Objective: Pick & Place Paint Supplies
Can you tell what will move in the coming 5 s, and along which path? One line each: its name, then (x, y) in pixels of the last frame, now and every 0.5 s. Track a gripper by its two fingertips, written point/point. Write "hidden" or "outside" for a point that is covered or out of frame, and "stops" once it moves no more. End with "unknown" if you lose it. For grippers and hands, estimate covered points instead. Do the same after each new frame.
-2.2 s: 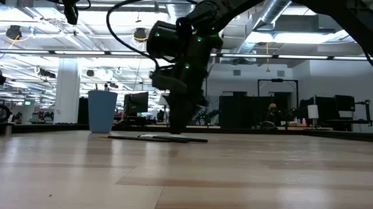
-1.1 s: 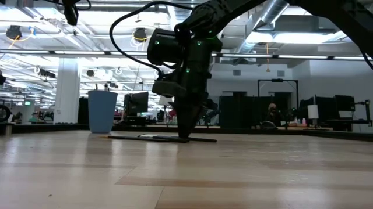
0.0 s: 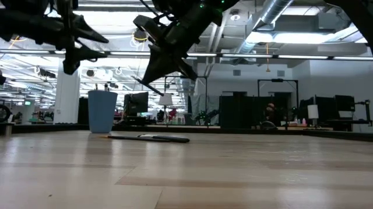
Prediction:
slim black paintbrush: (147, 86) (131, 71) (126, 63) (124, 59) (124, 59) (125, 61) (127, 62) (119, 57) (102, 80) (97, 96) (98, 102)
robot's left gripper: (107, 56)/(108, 43) (111, 65)/(111, 49) (115, 63)/(114, 47) (121, 63)/(120, 47) (128, 57)/(128, 49) (128, 51)/(128, 51) (136, 51)/(136, 51) (121, 35)/(121, 35) (109, 65)/(109, 65) (106, 76)/(111, 74) (109, 64)/(117, 60)
robot's right gripper: (146, 83)/(146, 83) (130, 66)/(130, 66) (123, 55)/(123, 55) (123, 54)/(123, 54) (123, 54)/(123, 54) (124, 54)/(126, 56) (145, 34)/(153, 45) (152, 41)/(159, 48) (153, 45)/(161, 52) (162, 73)/(173, 80) (150, 113)/(162, 116)

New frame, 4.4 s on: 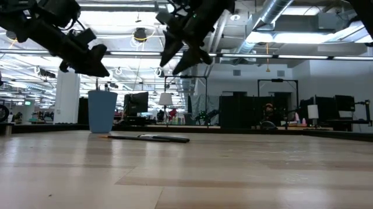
slim black paintbrush: (97, 95) (98, 100) (99, 106) stops
thick black paintbrush: (161, 138) (161, 138) (161, 138) (162, 138) (158, 134) (140, 103) (137, 69) (134, 35) (132, 21) stops
black paintbrush with silver ferrule: (164, 138) (165, 138) (166, 138) (168, 138) (163, 135) (152, 138) stops
robot's left gripper: (105, 76)/(109, 75) (109, 65)/(117, 62) (109, 59)/(116, 55) (107, 54)/(114, 49) (109, 52)/(115, 47) (114, 44)/(118, 35) (116, 20)/(116, 6) (128, 21)/(126, 4) (133, 21)/(131, 3) (138, 18)/(136, 5) (134, 6)/(134, 5)
robot's right gripper: (162, 66)/(173, 73) (151, 107)/(163, 112) (150, 135)/(162, 136) (156, 138)/(164, 138) (154, 133)/(155, 133) (139, 104)/(140, 104) (132, 36)/(133, 36) (127, 13)/(128, 14) (125, 12)/(126, 12) stops

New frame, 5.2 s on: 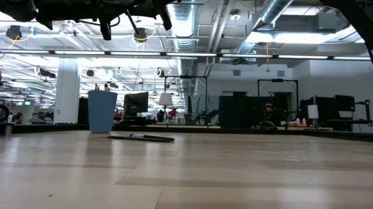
thick black paintbrush: (131, 21) (130, 41) (121, 58) (112, 74) (105, 89) (103, 98) (101, 107) stops
robot's left gripper: (133, 5)/(133, 5) (133, 22)/(133, 22) (121, 49)/(121, 49) (115, 69)/(115, 69) (113, 73)/(116, 72) (119, 45)/(126, 40) (114, 9)/outside (111, 5)/outside (112, 5)/outside (104, 6)/outside (105, 11)/(109, 0)
robot's right gripper: (123, 7)/(126, 12) outside/(141, 11) outside/(147, 7) (141, 16)/(150, 25) (145, 48)/(155, 56) (147, 87)/(158, 91) (144, 132)/(157, 133) (145, 142)/(156, 141) (152, 139)/(152, 139) (142, 100)/(142, 100) (149, 112)/(155, 114)

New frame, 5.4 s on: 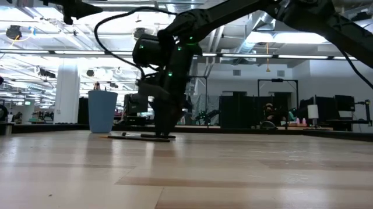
black paintbrush with silver ferrule: (149, 136) (152, 135) (150, 134) (145, 105) (139, 69) (133, 33) (130, 23) (128, 22) (126, 29) (114, 61) (104, 80)
robot's left gripper: (105, 11)/(109, 0) (105, 11)/(109, 0) (105, 15)/(109, 5) (104, 20)/(107, 9) (105, 16)/(106, 0) (121, 22)/(122, 4) (127, 27)/(128, 10) (127, 19)/(128, 11) (127, 12)/(127, 12) (117, 44)/(117, 44) (112, 62)/(112, 62)
robot's right gripper: (158, 137)/(164, 137) (173, 146)/(174, 146) (166, 137)/(166, 137) (148, 106)/(149, 106) (141, 50)/(141, 50) (136, 26)/(136, 26) (133, 23)/(133, 23) (132, 22)/(132, 22) (132, 22)/(132, 22) (161, 12)/(161, 12) (155, 31)/(155, 31)

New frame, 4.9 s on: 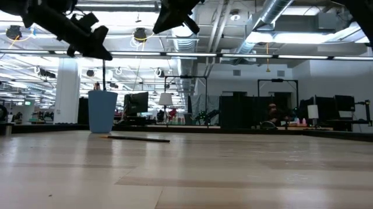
black paintbrush with silver ferrule: (104, 75) (105, 98) (103, 104) (103, 107) stops
very thin black paintbrush: hidden hidden hidden hidden hidden hidden hidden (143, 112) (143, 66) (142, 32) (138, 20)
black paintbrush with gold ferrule: (135, 139) (135, 139) (135, 139) (135, 139) (135, 139) (134, 140) (131, 144) (133, 148) (147, 151) (156, 153) (157, 153)
robot's left gripper: (112, 58)/(112, 58) (109, 71)/(112, 70) (116, 44)/(122, 37) (110, 13)/(114, 4) (107, 10)/(112, 0) (108, 10)/(112, 0) (108, 10)/(112, 1) (107, 11)/(112, 0) (109, 13)/(112, 0) (114, 5)/outside (129, 4)/outside
robot's right gripper: (155, 31)/(155, 31) (162, 38)/(163, 39) (153, 68)/(160, 72) (136, 122)/(143, 124) (132, 127)/(139, 128) (133, 141)/(140, 141) (150, 146)/(150, 146) (144, 117)/(144, 117) (138, 64)/(138, 64) (140, 17)/(140, 17) (136, 7)/(136, 7)

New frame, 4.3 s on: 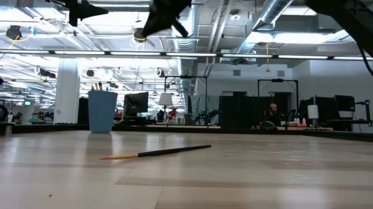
very thin black paintbrush: (143, 37) (139, 24) (135, 12) (133, 7) (129, 33) (111, 67) (106, 92) (103, 107) stops
robot's left gripper: (110, 13)/outside (124, 6)/outside (134, 4)/outside outside (131, 11)/(131, 11) (118, 48)/(118, 48) (114, 59)/(116, 58) (116, 53)/(121, 50) (108, 31)/(113, 24) stops
robot's right gripper: (143, 37)/(143, 37) (137, 9)/(137, 9) (135, 6)/(135, 6) (134, 5)/(134, 5) outside/(153, 6) outside/(167, 6) (168, 18)/(177, 25) (168, 42)/(169, 50) (173, 65)/(164, 70) (195, 108)/(183, 110) (207, 134)/(193, 134)

